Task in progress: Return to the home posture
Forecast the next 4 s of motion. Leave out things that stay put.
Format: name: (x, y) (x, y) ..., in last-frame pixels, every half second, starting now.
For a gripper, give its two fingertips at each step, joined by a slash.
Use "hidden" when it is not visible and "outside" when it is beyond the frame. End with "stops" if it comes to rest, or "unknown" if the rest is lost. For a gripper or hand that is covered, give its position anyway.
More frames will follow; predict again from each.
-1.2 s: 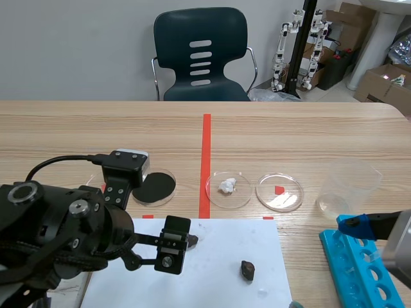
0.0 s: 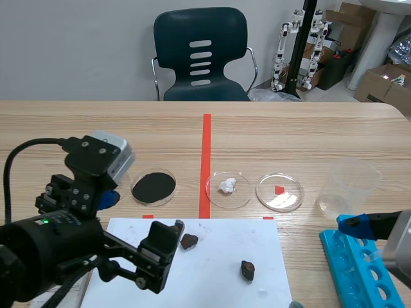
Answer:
left gripper: (118, 196)/(180, 223) (67, 207)/(125, 247) (36, 218)/(94, 262) (32, 218)/(90, 254) (33, 223)/(91, 257) stops

